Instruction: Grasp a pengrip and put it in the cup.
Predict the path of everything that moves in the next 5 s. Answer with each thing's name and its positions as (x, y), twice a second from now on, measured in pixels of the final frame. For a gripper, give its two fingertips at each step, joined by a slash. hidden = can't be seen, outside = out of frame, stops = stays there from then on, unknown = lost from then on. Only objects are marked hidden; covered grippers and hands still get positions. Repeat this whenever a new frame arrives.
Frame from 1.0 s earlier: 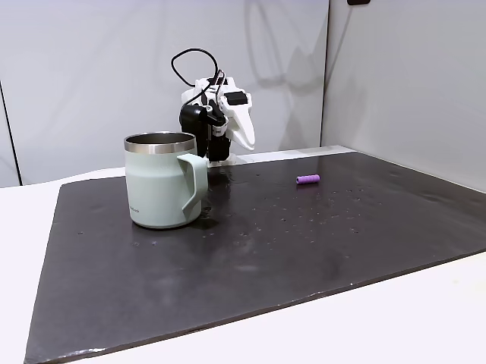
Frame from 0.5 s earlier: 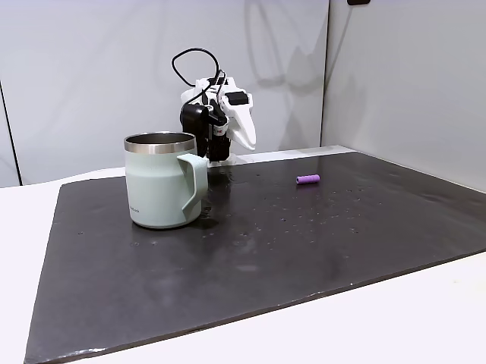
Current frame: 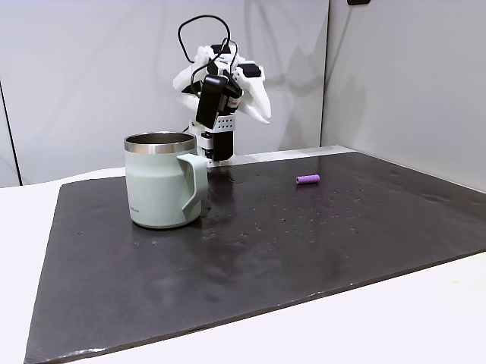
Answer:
purple pen grip: (308, 180) (308, 180) (308, 180) (308, 180) (308, 180) (310, 166) (312, 152) (288, 134) (246, 114) (204, 94) (173, 98)
white robot gripper: (269, 118)/(268, 124) (294, 92)/(290, 96) (299, 121)/(295, 122) (304, 150)/(300, 148) (309, 179)/(305, 174) (312, 167)/(307, 162) (315, 155)/(310, 150) (290, 138)/(287, 134) (248, 117)/(245, 116) (205, 97)/(204, 97) (173, 95)/(176, 97)

